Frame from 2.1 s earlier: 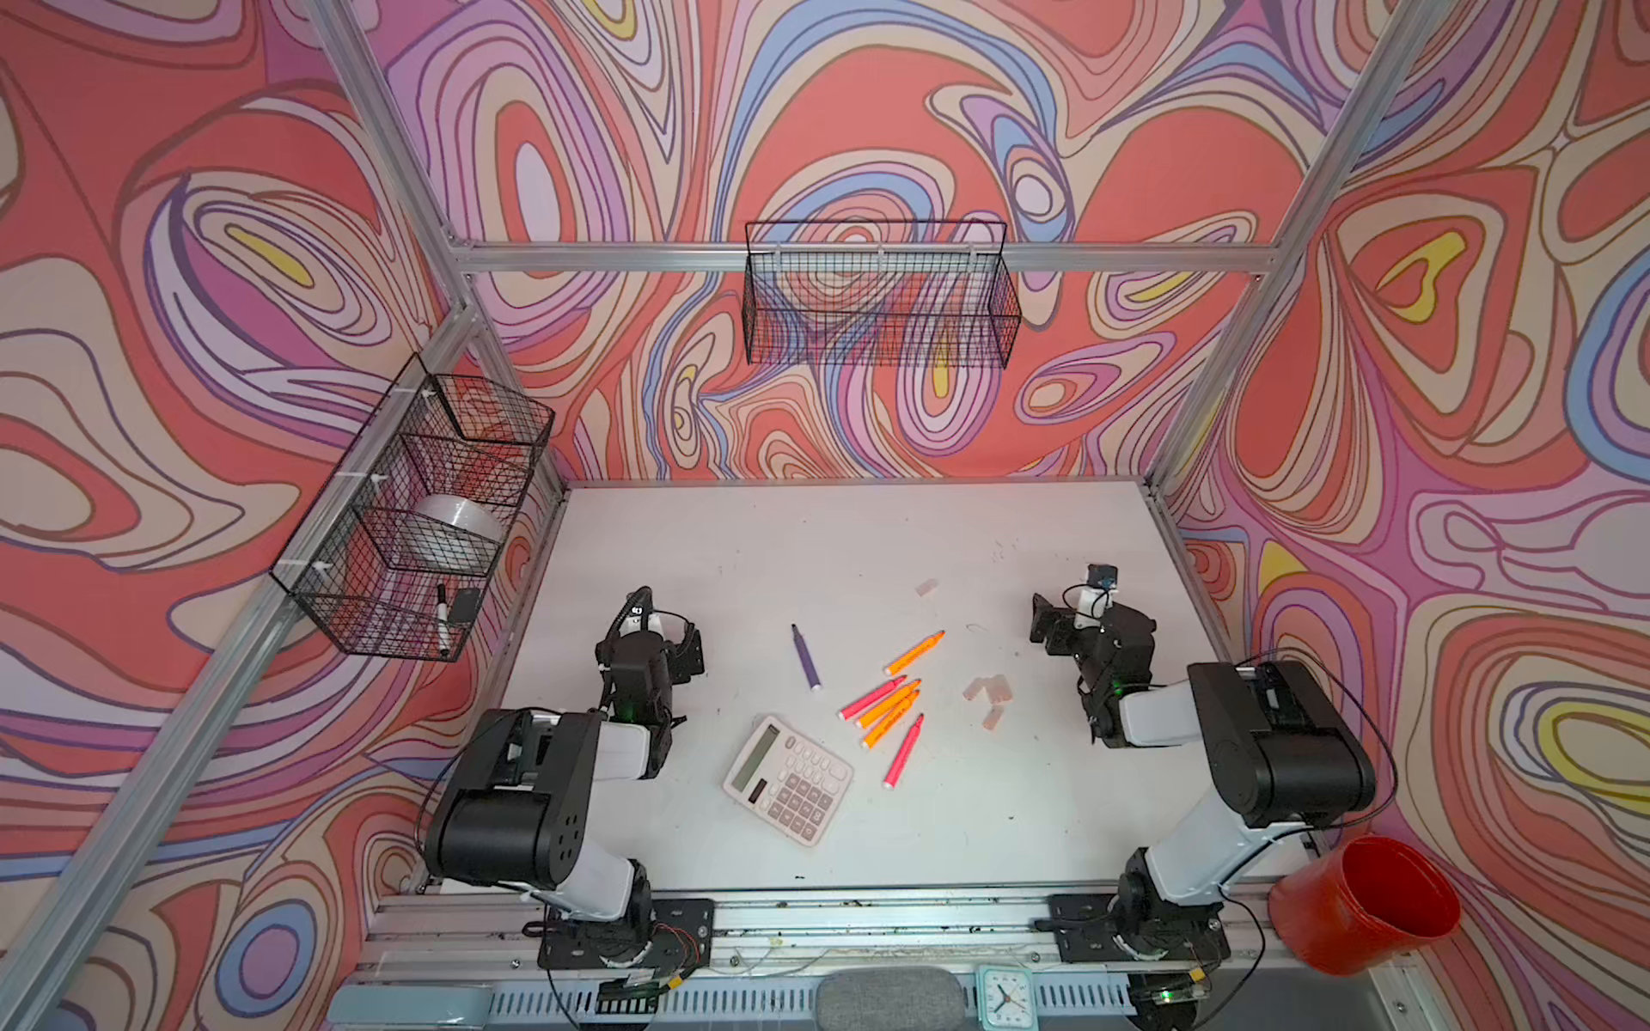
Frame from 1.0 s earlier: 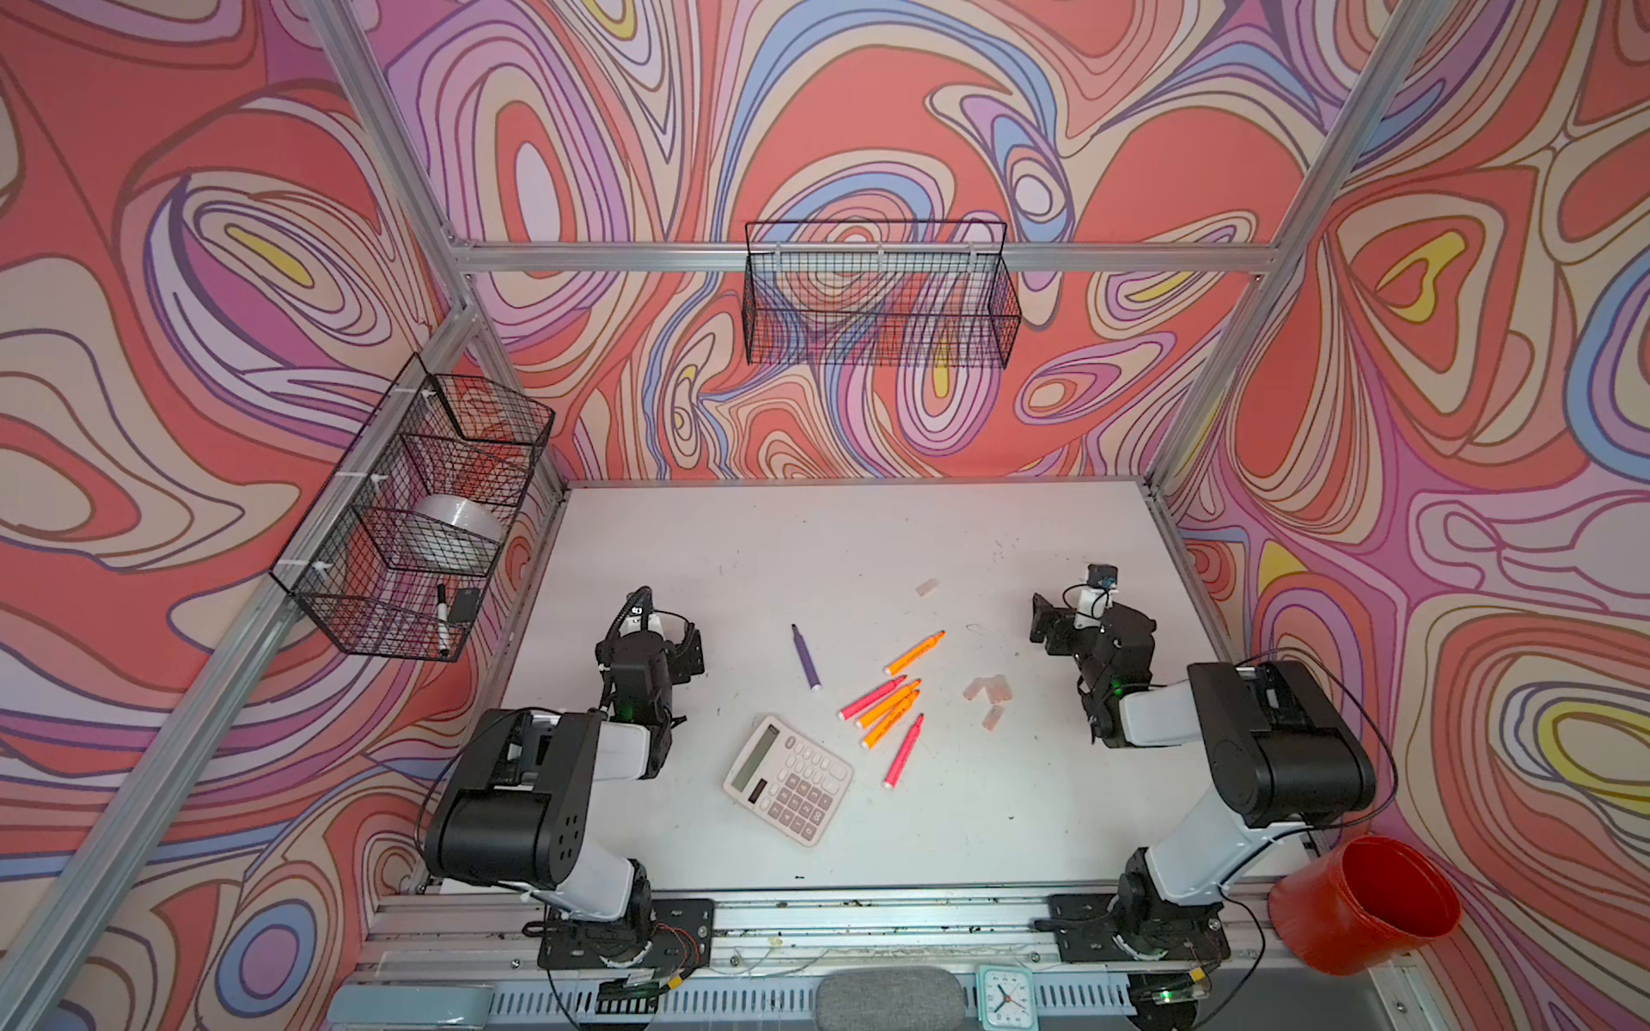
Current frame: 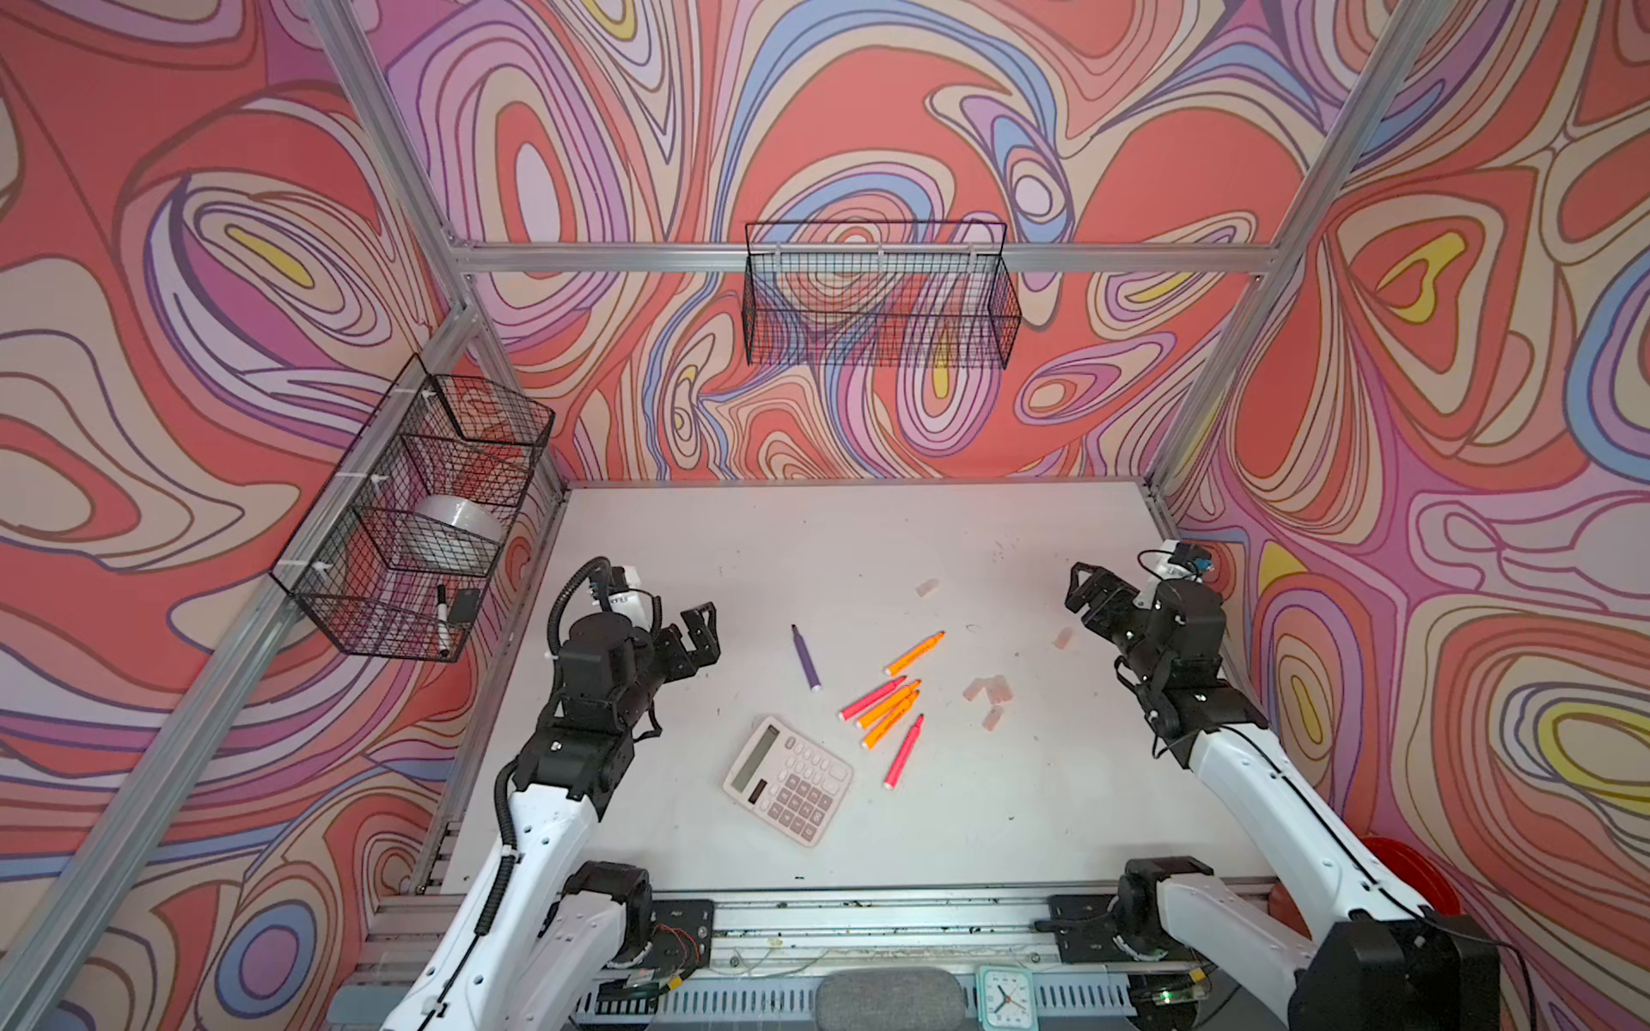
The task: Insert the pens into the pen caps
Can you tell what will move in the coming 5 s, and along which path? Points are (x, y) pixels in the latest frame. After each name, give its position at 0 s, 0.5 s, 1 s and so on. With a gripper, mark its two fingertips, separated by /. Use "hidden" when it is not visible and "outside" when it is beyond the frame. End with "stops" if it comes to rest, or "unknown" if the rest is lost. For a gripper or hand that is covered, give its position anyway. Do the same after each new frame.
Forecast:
purple pen: (804, 655) (804, 655) (804, 655) (804, 655) (804, 655) hidden hidden hidden hidden (855, 636) (875, 635)
robot's left gripper: (650, 625)/(710, 607) (597, 685)/(658, 645) (688, 695)/(730, 670) (766, 654)/(804, 640) (781, 665)/(811, 656) (791, 675)/(818, 667) (797, 677)/(814, 672) (803, 673)/(808, 671) (818, 649)/(824, 648) (856, 665)/(860, 666) (868, 666)/(873, 668)
robot's right gripper: (1075, 566)/(1124, 596) (1070, 597)/(1117, 627) (1082, 610)/(1129, 644) (1079, 608)/(1123, 641) (1078, 608)/(1123, 641) (1078, 608)/(1122, 640) (1078, 607)/(1122, 640) (1077, 607)/(1122, 640) (1056, 597)/(1099, 623) (901, 628)/(925, 632) (870, 629)/(888, 633)

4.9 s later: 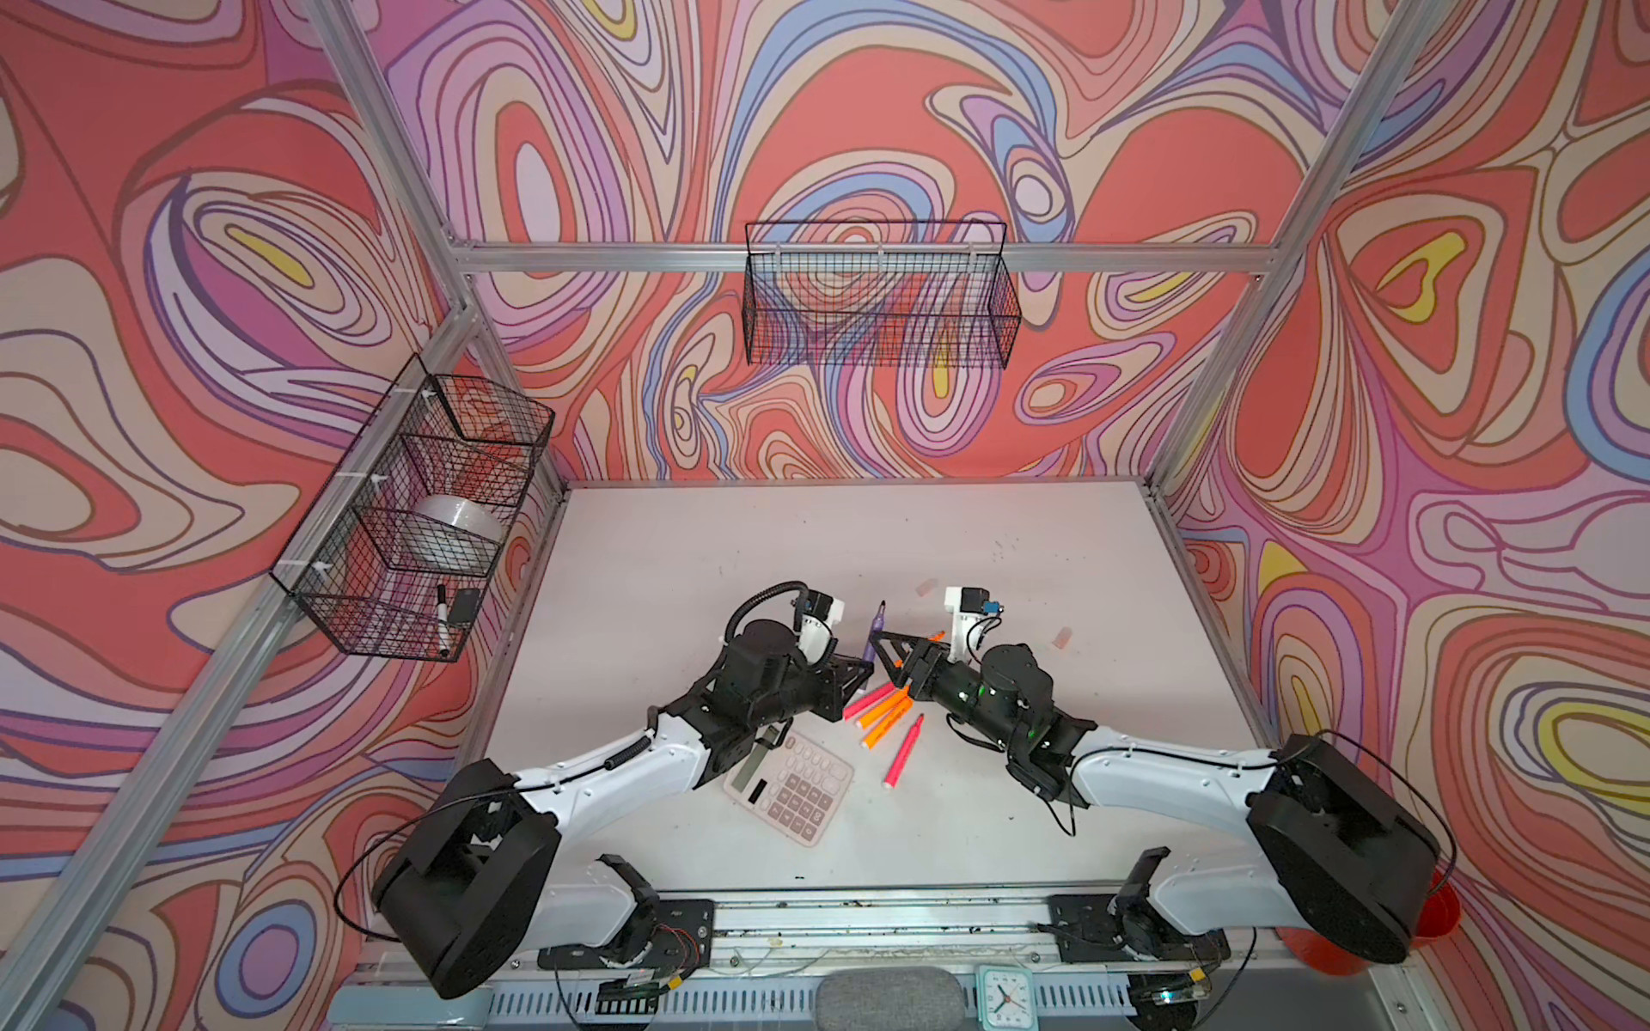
purple pen: (874, 634) (877, 637) (879, 639) (875, 646) (874, 649) (871, 650) (820, 619) (802, 634) stops
robot's left gripper: (866, 667)/(871, 669) (870, 668)/(874, 670) (874, 669)/(878, 672) (857, 662)/(886, 675) (865, 662)/(885, 672) (878, 668)/(884, 672) (827, 628)/(835, 633) (802, 640)/(810, 646) (806, 659)/(813, 666) stops
robot's right gripper: (872, 634)/(890, 637) (867, 616)/(878, 619) (865, 615)/(876, 618) (862, 625)/(866, 625) (856, 629)/(859, 629) (854, 629)/(858, 630) (865, 625)/(895, 627) (961, 598)/(998, 612) (917, 578)/(947, 587) stops

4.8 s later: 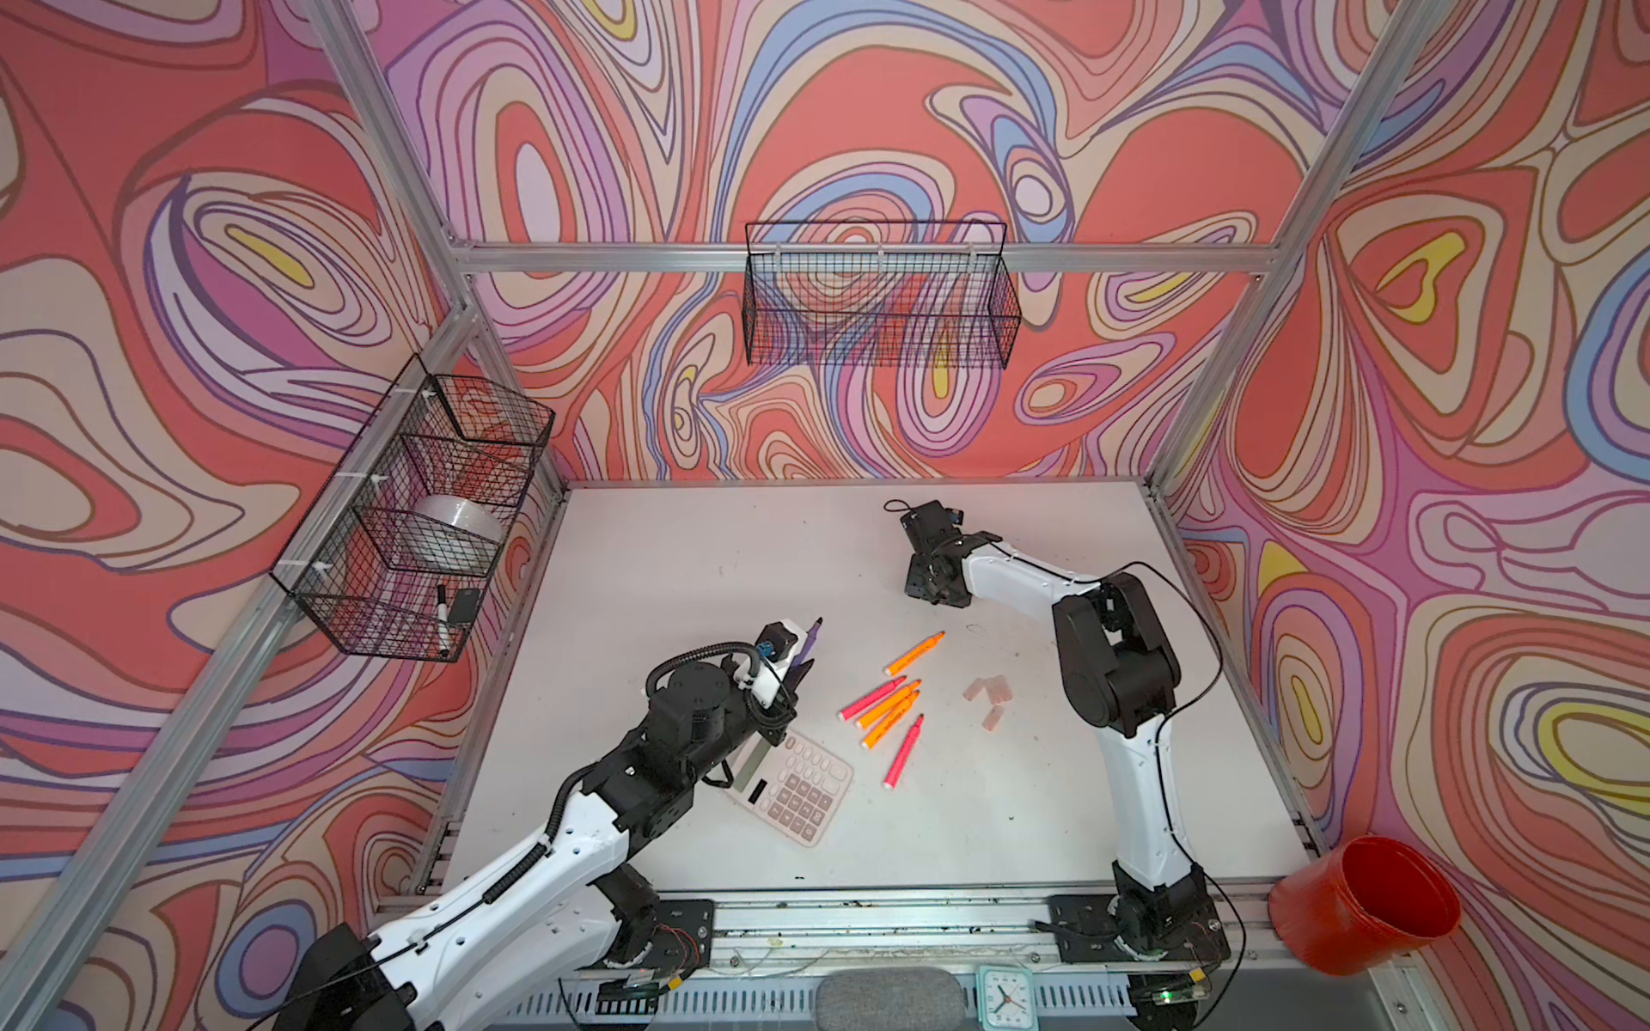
purple pen: (807, 644) (807, 644) (807, 644) (807, 644) (802, 633) (797, 621) (866, 634) (887, 637) stops
translucent pen cap: hidden hidden hidden hidden hidden (949, 562) (964, 554) (918, 570) (906, 571) stops
robot's left gripper: (803, 654)/(810, 661) (803, 655)/(810, 661) (802, 655)/(810, 661) (802, 655)/(810, 662) (784, 643)/(792, 647) (809, 636)/(817, 641) (879, 659)/(886, 663) (900, 666)/(906, 669) stops
robot's right gripper: (922, 582)/(947, 588) (928, 586)/(948, 591) (932, 583)/(949, 586) (938, 581)/(943, 582) (955, 589)/(960, 591) (950, 559)/(954, 561) (965, 552)/(967, 553) (919, 567)/(921, 567) (902, 571)/(904, 572) stops

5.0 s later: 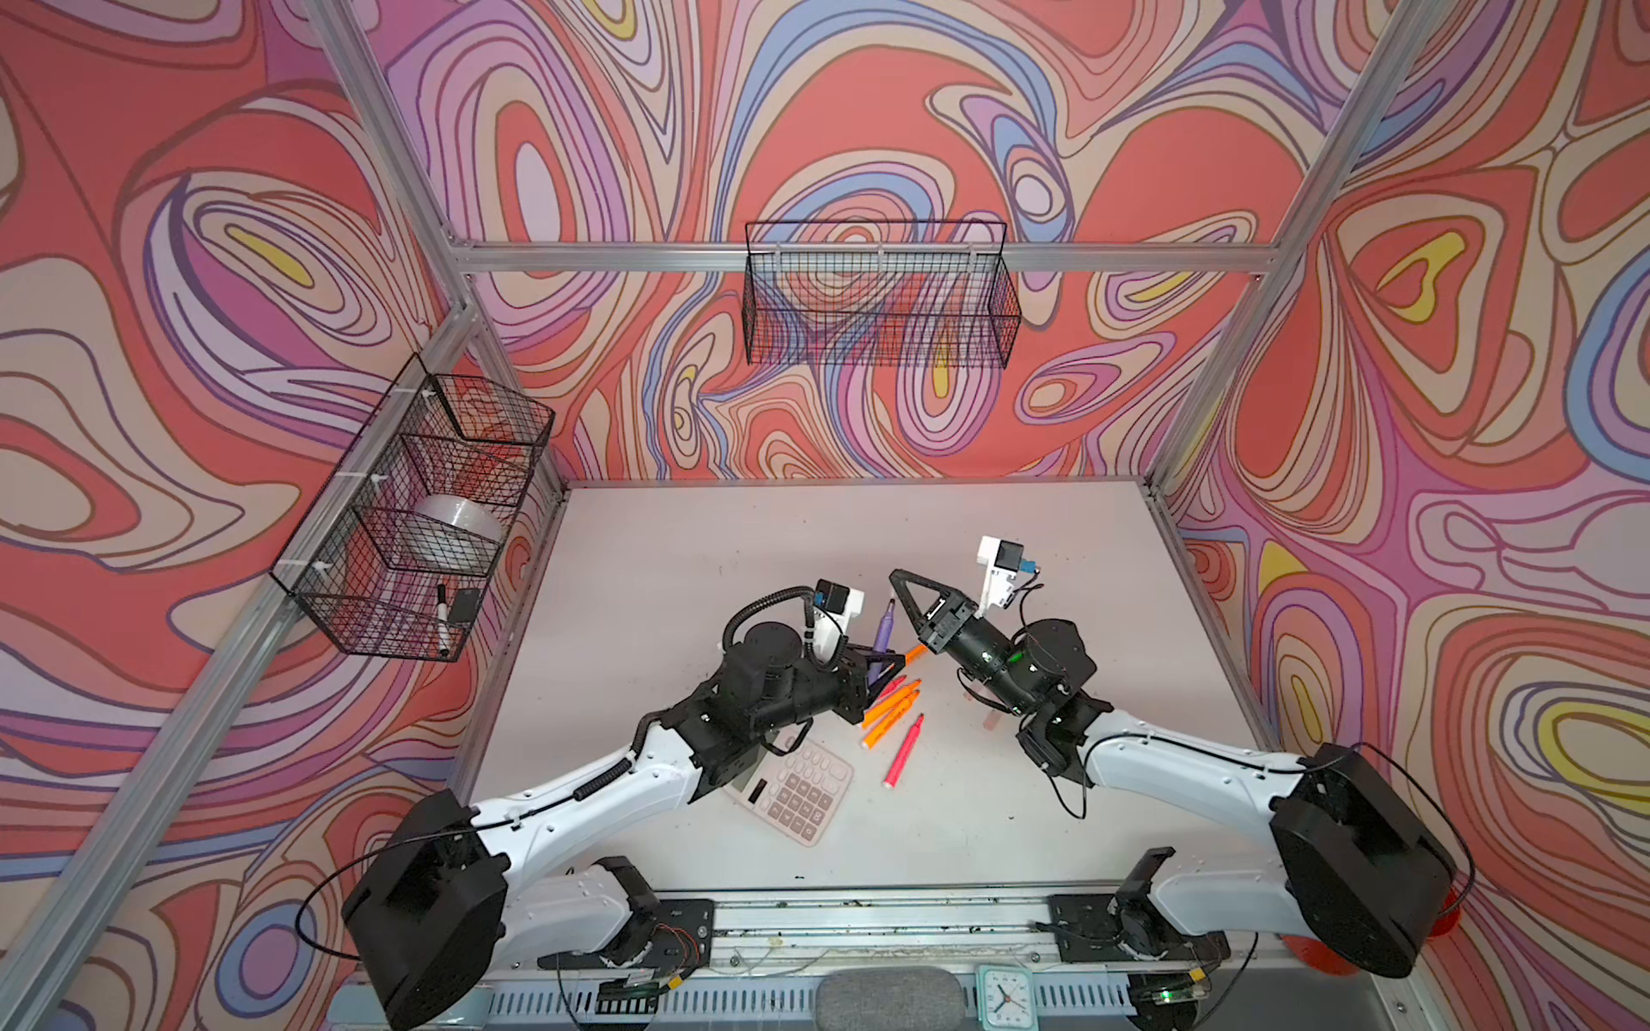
purple pen: (882, 634) (876, 634) (879, 630) (881, 625) (875, 620) (858, 588) (855, 611) (856, 637) (859, 637) (866, 631) (876, 620)
translucent pen cap: (895, 575) (890, 580) (894, 583) (896, 585) (891, 583) (867, 560) (867, 581) (869, 606) (870, 604) (878, 599) (889, 590)
robot's left gripper: (897, 658)/(903, 661) (893, 654)/(900, 656) (893, 639)/(899, 643) (899, 638)/(905, 642) (886, 621)/(893, 627) (863, 597)/(871, 602) (867, 627)/(874, 633) (872, 642)/(878, 648) (872, 645)/(878, 652) (874, 642)/(881, 649) (883, 623)/(890, 630)
robot's right gripper: (894, 573)/(895, 573) (889, 576)/(891, 577) (888, 576)/(890, 576) (898, 579)/(900, 579) (893, 577)/(895, 577) (863, 596)/(873, 594) (891, 604)/(908, 596) (863, 587)/(879, 579) (858, 577)/(867, 572) (865, 576)/(868, 574) (879, 562)/(882, 561)

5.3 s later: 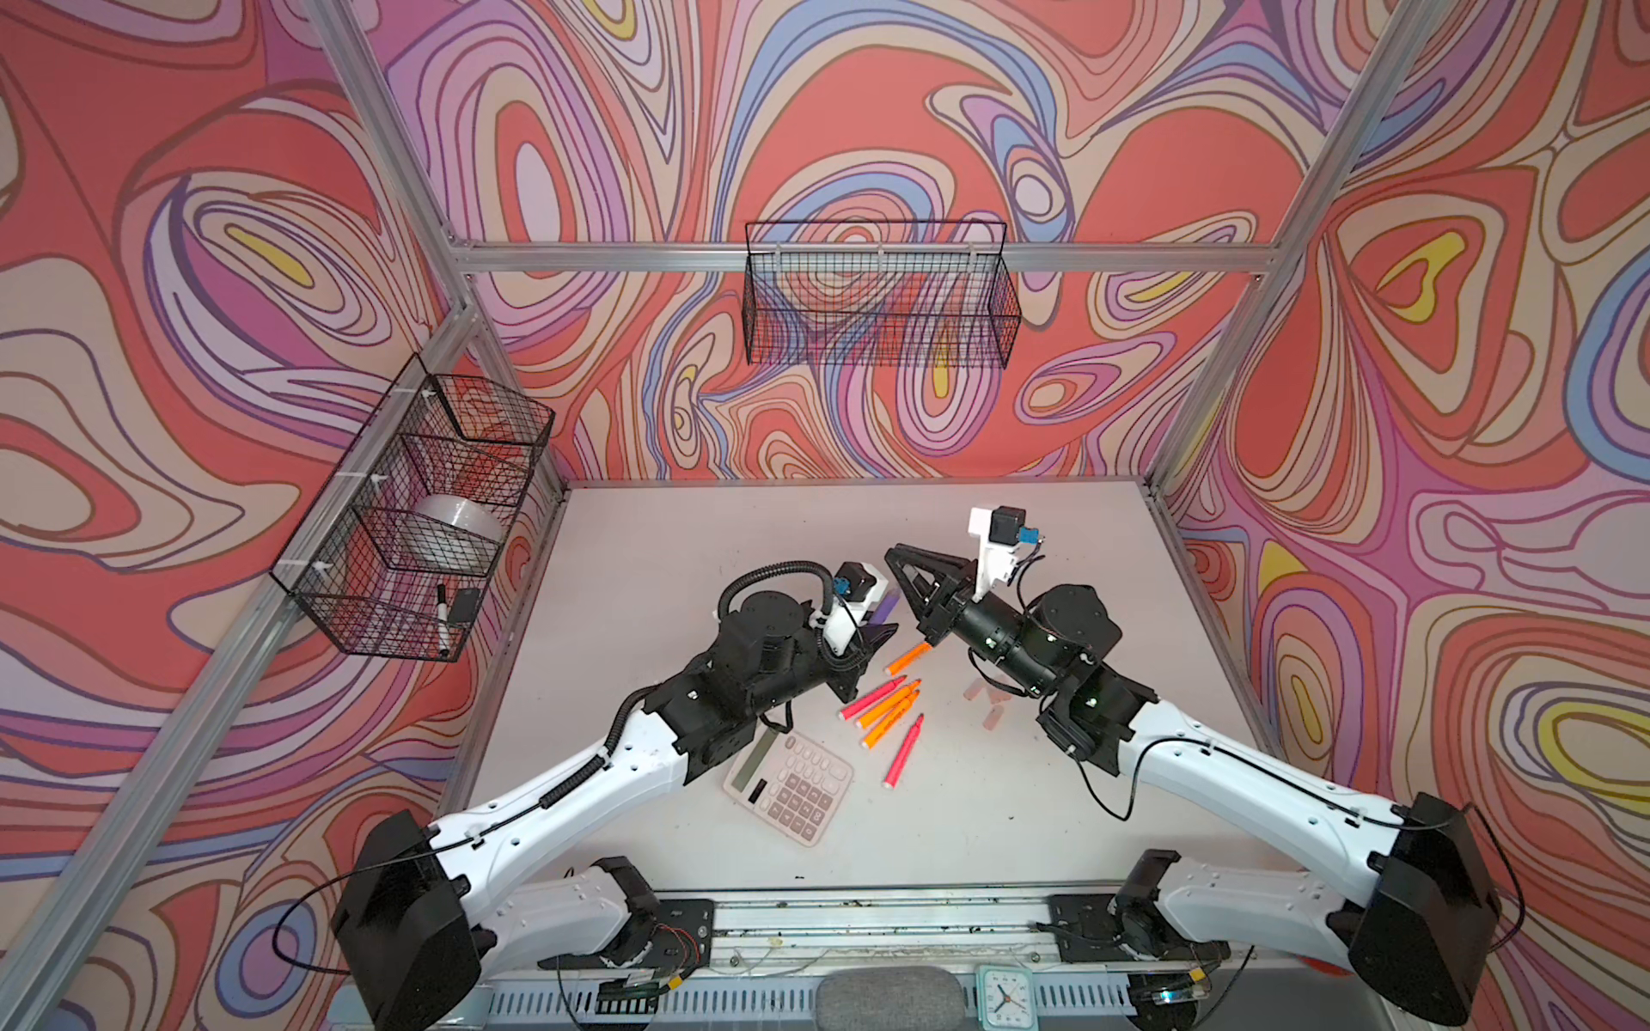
purple pen: (879, 613) (876, 608) (867, 606) (858, 602) (851, 601) (846, 606) (841, 597) (833, 586) (826, 601) stops
translucent pen cap: (892, 585) (888, 581) (878, 579) (868, 576) (861, 572) (854, 577) (849, 569) (841, 560) (836, 573) stops
robot's left gripper: (886, 614)/(893, 621) (883, 607)/(890, 614) (869, 605)/(876, 612) (862, 601)/(870, 608) (860, 601)/(867, 608) (852, 608)/(860, 614) (847, 585)/(855, 592) (835, 573)/(843, 579) (827, 598)/(835, 604) (832, 603)/(839, 610) (835, 615)/(842, 621)
robot's right gripper: (886, 557)/(889, 555) (879, 554)/(884, 551) (863, 556)/(868, 554) (857, 558)/(862, 555) (849, 559)/(853, 555) (843, 567)/(847, 563) (835, 550)/(839, 547) (821, 538)/(825, 534) (814, 568)/(818, 564) (819, 575)/(823, 571) (824, 579)/(828, 575)

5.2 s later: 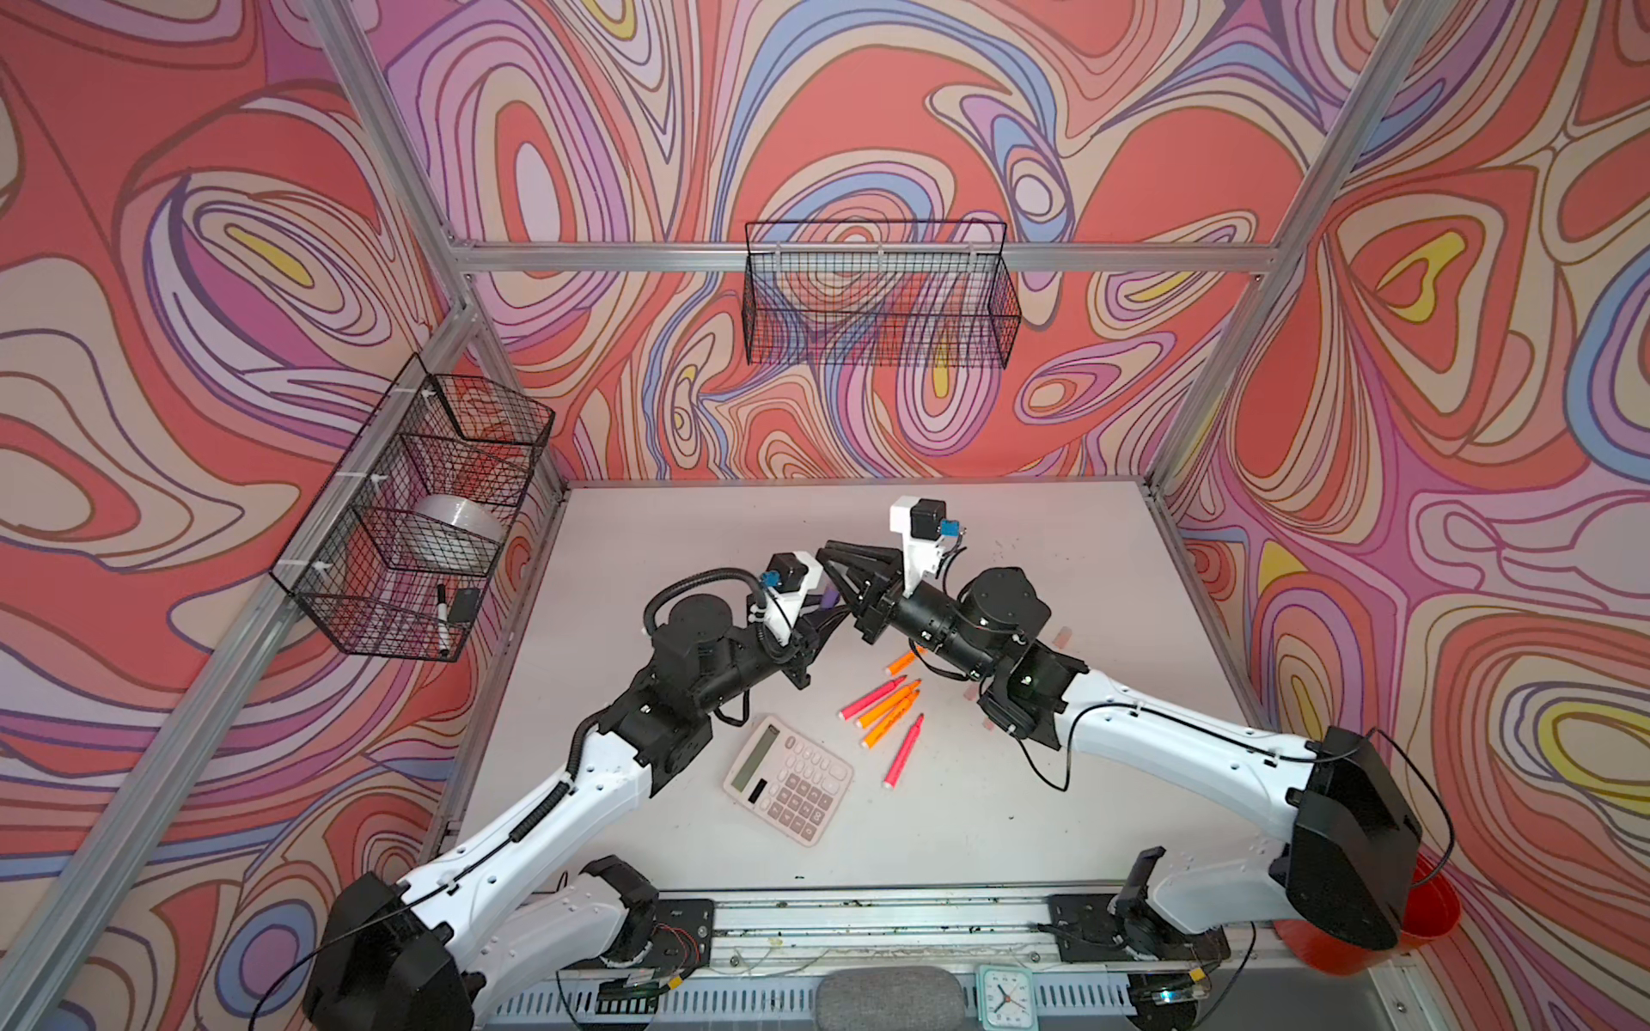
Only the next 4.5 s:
purple pen: (828, 598) (775, 589) (750, 590) hidden hidden (730, 634) (734, 624) stops
translucent pen cap: (838, 572) (780, 560) (753, 562) hidden hidden hidden hidden (730, 603) stops
robot's left gripper: (836, 593)/(843, 599) (803, 613)/(810, 619) (753, 603)/(762, 603) (709, 631)/(717, 628) (702, 633)/(712, 628) (693, 623)/(727, 609) (839, 618)/(877, 636) (898, 637)/(927, 658) (898, 654)/(922, 672) (899, 652)/(919, 668)
robot's right gripper: (818, 559)/(822, 556) (792, 574)/(797, 570) (854, 612)/(890, 604) (988, 606)/(1036, 616) (1032, 616)/(1084, 634) stops

